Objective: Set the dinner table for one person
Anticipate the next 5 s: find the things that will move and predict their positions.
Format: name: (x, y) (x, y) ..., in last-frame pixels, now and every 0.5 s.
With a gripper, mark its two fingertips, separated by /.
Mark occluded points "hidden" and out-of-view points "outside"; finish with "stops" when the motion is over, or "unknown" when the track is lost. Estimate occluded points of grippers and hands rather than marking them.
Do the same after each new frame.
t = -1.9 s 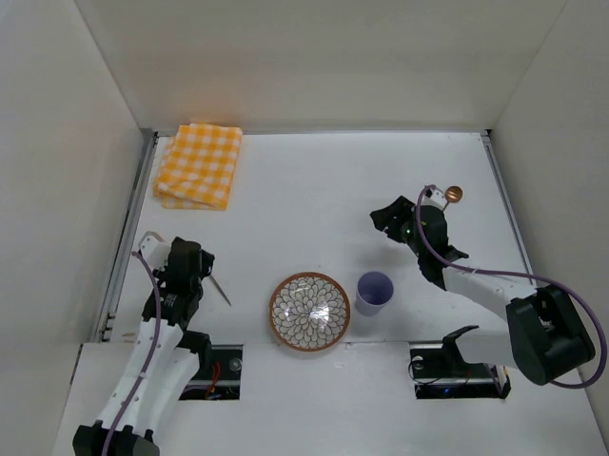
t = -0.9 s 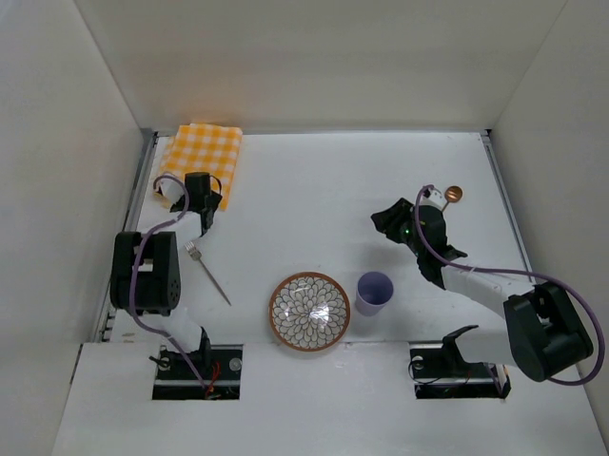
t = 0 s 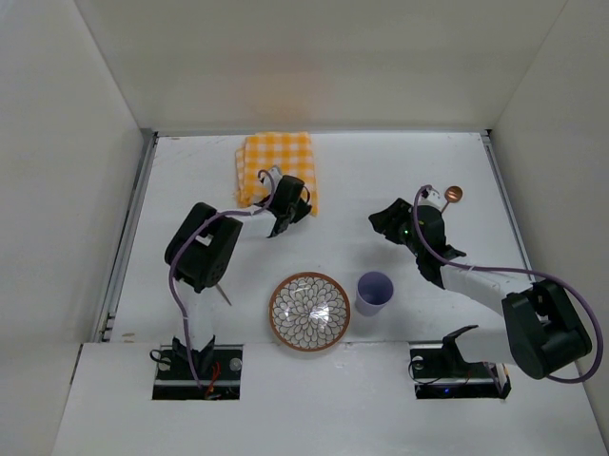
orange checkered cloth: (277, 172) (279, 174) (280, 175) (280, 175) (280, 175) (280, 175) (280, 175) (280, 175) (290, 176) (316, 179) (323, 181)
robot's left gripper: (305, 209)/(308, 206) (287, 216)/(298, 207) (263, 207)/(269, 197) (252, 212)/(258, 200) (250, 209)/(256, 198) (251, 201)/(257, 190) (250, 207)/(255, 197) (250, 202)/(254, 195) (278, 179)/(280, 177) (348, 121)/(350, 119) (336, 121)/(338, 119)
robot's right gripper: (371, 216)/(381, 221) (371, 216)/(381, 221) (370, 217)/(381, 222) (369, 216)/(380, 222) (368, 216)/(379, 222) (367, 217)/(378, 222) (367, 217)/(378, 222) (365, 216)/(378, 223) (361, 218)/(376, 225) (353, 219)/(371, 227) (347, 205)/(366, 210)

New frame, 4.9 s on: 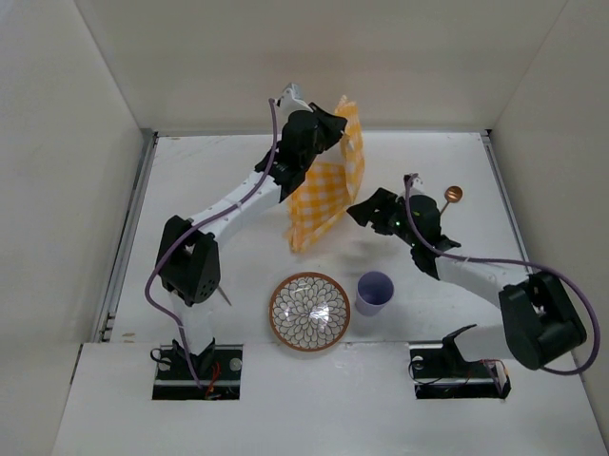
orange checkered cloth: (324, 179) (322, 193) (321, 192) (320, 192) (311, 190) (309, 153) (311, 145) (308, 194) (307, 204) (310, 205) (312, 206)
robot's left gripper: (342, 121)/(345, 119) (300, 138)/(303, 136) (295, 130)/(297, 128) (290, 135)/(292, 133) (278, 131)/(280, 128) (238, 116)/(239, 113) (236, 105)/(238, 103) (227, 227)/(229, 221) (216, 220)/(221, 209) (229, 240)/(233, 236) (239, 249)/(241, 246)
robot's right gripper: (348, 209)/(365, 215) (324, 214)/(346, 216) (305, 240)/(328, 238) (311, 241)/(326, 241) (319, 243)/(322, 243) (346, 176)/(346, 176) (389, 124)/(389, 124) (362, 220)/(379, 215) (378, 209)/(392, 212) (376, 230)/(388, 234) (380, 228)/(399, 233)

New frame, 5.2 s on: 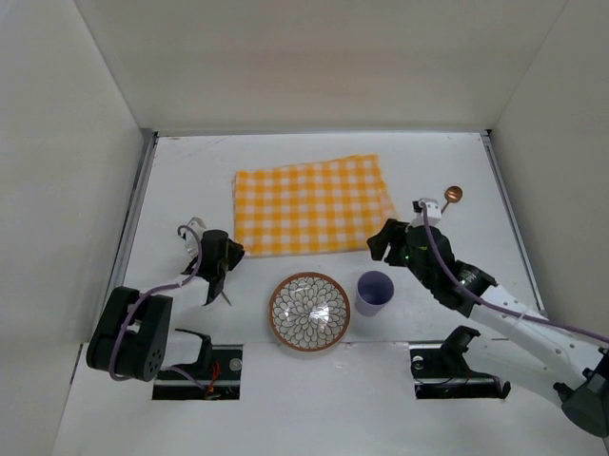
purple cup: (374, 293) (374, 293) (374, 293) (368, 251) (361, 180) (358, 158) (362, 162) stops
robot's left gripper: (236, 250)/(240, 245) (228, 241)/(237, 231) (237, 243)/(248, 235) (240, 239)/(251, 231) (246, 235)/(258, 228) (245, 235)/(257, 229) (245, 236)/(257, 230) (245, 236)/(257, 230) (250, 235)/(256, 232) (247, 236)/(256, 232) (241, 234)/(251, 230)
robot's right gripper: (369, 239)/(389, 241) (376, 255)/(390, 254) (388, 279)/(395, 279) (387, 264)/(387, 264) (381, 164)/(381, 164) (377, 145)/(377, 145) (379, 154)/(381, 154) (376, 157)/(392, 161) (364, 222)/(371, 223) (340, 291)/(355, 290) (337, 302)/(338, 302)

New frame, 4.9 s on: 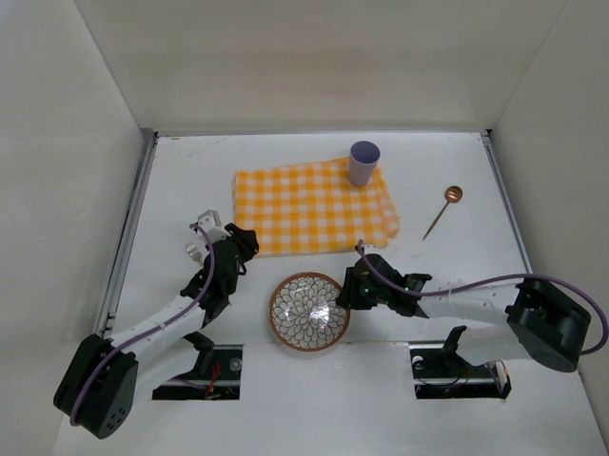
floral plate with brown rim: (309, 312) (315, 285) (300, 212) (301, 202) stops
robot's right gripper: (337, 302)/(342, 302) (344, 278)/(344, 278) (328, 215)/(328, 215) (328, 207)/(328, 207) (323, 201)/(330, 208) (377, 214)/(379, 215) (433, 212)/(439, 216) (439, 221)/(444, 224) (441, 211)/(447, 215) (437, 216)/(441, 218) (441, 216)/(441, 216)

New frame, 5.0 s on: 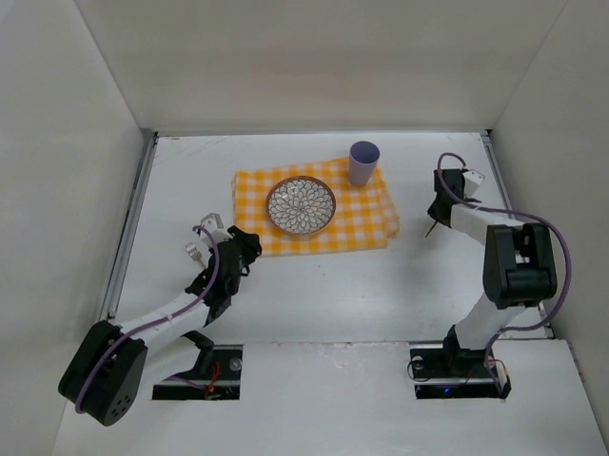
copper spoon: (446, 207) (376, 218) (348, 223) (345, 208) stops
silver fork: (207, 272) (207, 272) (207, 272) (207, 272) (207, 272) (207, 272) (207, 272) (208, 272) (209, 272) (209, 272) (215, 259)
robot's left gripper: (246, 240)/(256, 234) (245, 238)/(254, 232) (245, 239)/(254, 233) (245, 239)/(254, 233) (244, 239)/(253, 233) (236, 240)/(244, 235) (209, 276)/(219, 268) (205, 283)/(213, 276) (209, 276)/(212, 274) (210, 277)/(214, 273) (215, 260)/(218, 258)
robot's right gripper: (442, 215)/(442, 215) (379, 224)/(379, 224) (352, 230)/(352, 230) (348, 214)/(348, 214) (344, 209)/(348, 209) (362, 200)/(362, 200) (350, 221)/(352, 222) (345, 224)/(349, 224) (351, 220)/(357, 221) stops

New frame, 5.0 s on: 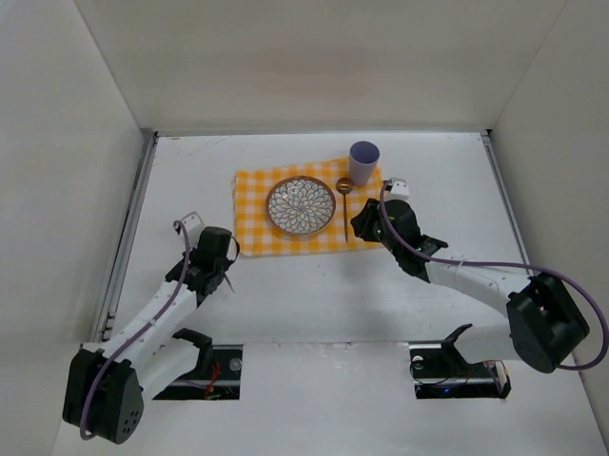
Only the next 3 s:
silver fork: (215, 258) (251, 217) (254, 213) stops
robot's left gripper: (215, 260)/(218, 258) (250, 216)/(254, 216) (252, 214)/(256, 215) (255, 212)/(258, 212) (248, 210)/(260, 210) (211, 245)/(222, 238) (193, 264)/(205, 252)
robot's right gripper: (353, 220)/(359, 220) (353, 219)/(360, 220) (354, 219)/(361, 220) (354, 220)/(361, 221) (352, 220)/(363, 221) (375, 215)/(378, 215) (385, 214)/(396, 220)

